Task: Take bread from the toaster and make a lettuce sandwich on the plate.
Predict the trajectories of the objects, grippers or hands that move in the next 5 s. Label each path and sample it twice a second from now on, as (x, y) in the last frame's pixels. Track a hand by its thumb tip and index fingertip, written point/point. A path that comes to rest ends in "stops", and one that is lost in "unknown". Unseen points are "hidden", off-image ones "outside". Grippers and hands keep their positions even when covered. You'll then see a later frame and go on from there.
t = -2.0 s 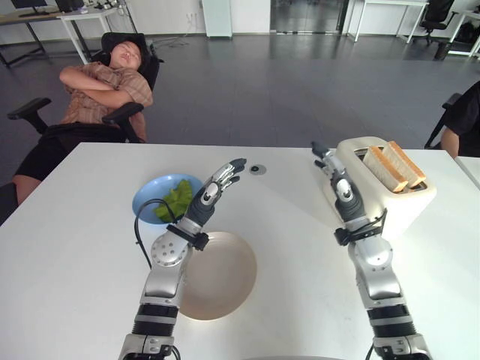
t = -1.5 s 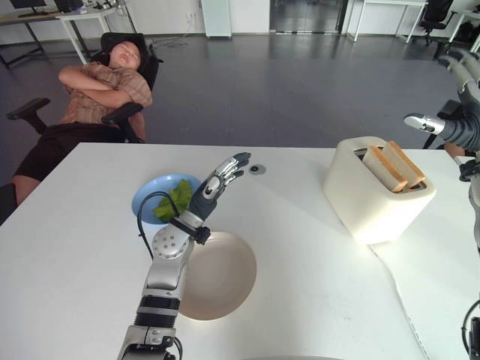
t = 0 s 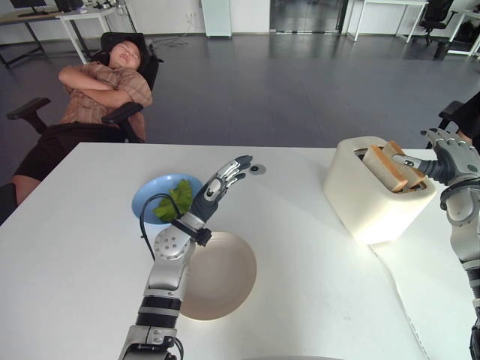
white bread slice: (397, 174) (397, 174) (393, 173) (363, 124) (247, 217) (215, 265) (215, 276) stops
green lettuce leaf: (175, 201) (175, 201) (175, 201) (175, 201) (175, 201) (175, 201) (175, 201) (175, 201) (171, 201) (168, 192) (179, 191)
left robot hand: (211, 193)/(251, 157) (211, 194)/(252, 159) (210, 194)/(250, 159) (197, 185)/(235, 148) (172, 152)/(168, 111) (176, 149)/(162, 110) (181, 166)/(167, 132) (185, 194)/(167, 169) (176, 204)/(166, 186) (163, 195)/(165, 182) (170, 196)/(176, 180)
right robot hand: (393, 157)/(421, 132) (394, 163)/(421, 140) (391, 163)/(404, 147) (368, 113)/(379, 93) (249, 199)/(254, 186) (216, 234)/(215, 221) (227, 208)/(220, 194) (239, 180)/(230, 164) (239, 180)/(229, 163) (240, 178)/(231, 162) (243, 175)/(234, 159)

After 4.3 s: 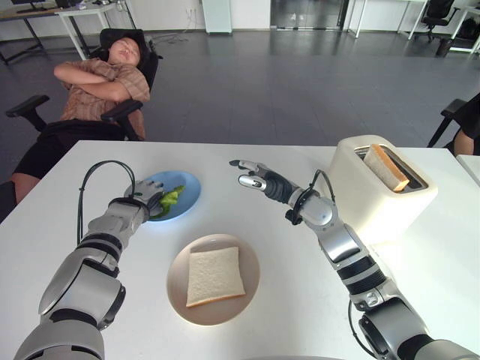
white bread slice: (383, 178) (383, 178) (383, 178) (383, 178) (383, 178) (383, 178) (383, 178) (383, 178) (385, 177) (391, 153) (292, 188)
green lettuce leaf: (165, 201) (172, 178) (189, 210) (206, 241) (218, 265) (221, 279) (223, 284) stops
left robot hand: (163, 202)/(164, 191) (163, 183)/(167, 169) (181, 215)/(189, 197) (199, 246)/(211, 226) (211, 270)/(223, 246) (214, 281)/(222, 254) (218, 202)/(227, 176) (181, 144)/(202, 122) (174, 139)/(198, 117) (172, 138)/(193, 117) (172, 136)/(193, 116)
right robot hand: (239, 179)/(229, 163) (242, 176)/(233, 160) (245, 174)/(236, 158) (247, 172)/(239, 156) (249, 171)/(241, 155) (250, 171)/(241, 155) (278, 145)/(276, 109) (354, 136)/(374, 96) (382, 163)/(397, 144) (391, 141)/(404, 124) (296, 171)/(299, 155)

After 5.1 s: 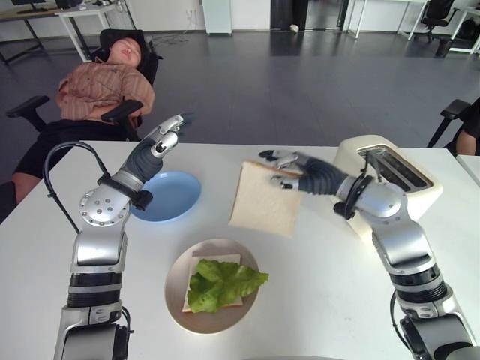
white bread slice: (213, 283) (213, 283) (215, 278) (217, 274) (219, 271) (219, 271) (222, 270) (223, 271) (223, 271) (223, 271) (253, 254)
white bread slice: (267, 199) (218, 272) (220, 273) (221, 274) (222, 274) (222, 274) (227, 272) (229, 273) (229, 273) (229, 273) (257, 256)
green lettuce leaf: (223, 284) (223, 285) (224, 281) (226, 278) (227, 274) (227, 274) (231, 272) (232, 272) (232, 272) (232, 272) (260, 258)
beige plate: (211, 286) (211, 286) (214, 281) (217, 277) (219, 273) (219, 273) (221, 272) (221, 274) (221, 274) (221, 274) (253, 256)
left robot hand: (173, 136)/(193, 115) (172, 134)/(192, 113) (166, 176)/(182, 160) (160, 218)/(173, 207) (153, 264)/(162, 258) (139, 330)/(149, 324) (182, 319)/(190, 314) (201, 313)/(209, 308) (146, 297)/(154, 291) (164, 325)/(172, 319) (201, 291)/(208, 285)
right robot hand: (271, 181)/(273, 165) (219, 247)/(217, 236) (244, 251)/(240, 241) (269, 254)/(263, 247) (294, 268)/(285, 262) (316, 323)/(307, 319) (302, 319)/(294, 315) (294, 317)/(286, 312) (295, 317)/(287, 312) (293, 314)/(285, 310) (293, 308)/(284, 304)

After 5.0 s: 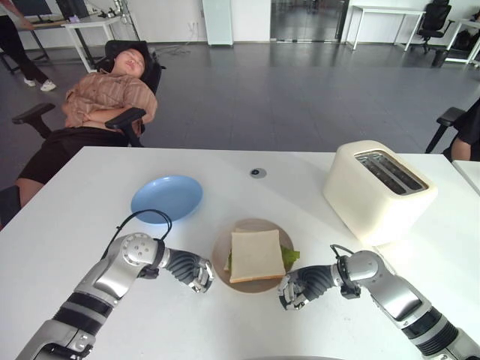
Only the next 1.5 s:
white bread slice: (253, 254) (275, 225) (276, 198) (277, 196)
white bread slice: (257, 256) (276, 224) (277, 197) (277, 196)
green lettuce leaf: (260, 258) (281, 228) (281, 200) (281, 198)
beige plate: (253, 256) (275, 226) (274, 199) (275, 196)
left robot hand: (201, 291)/(208, 285) (239, 263)/(245, 259) (255, 237)/(259, 234) (215, 196)/(270, 181)
right robot hand: (293, 308)/(284, 304) (290, 278)/(283, 274) (287, 237)/(283, 234) (355, 157)/(301, 151)

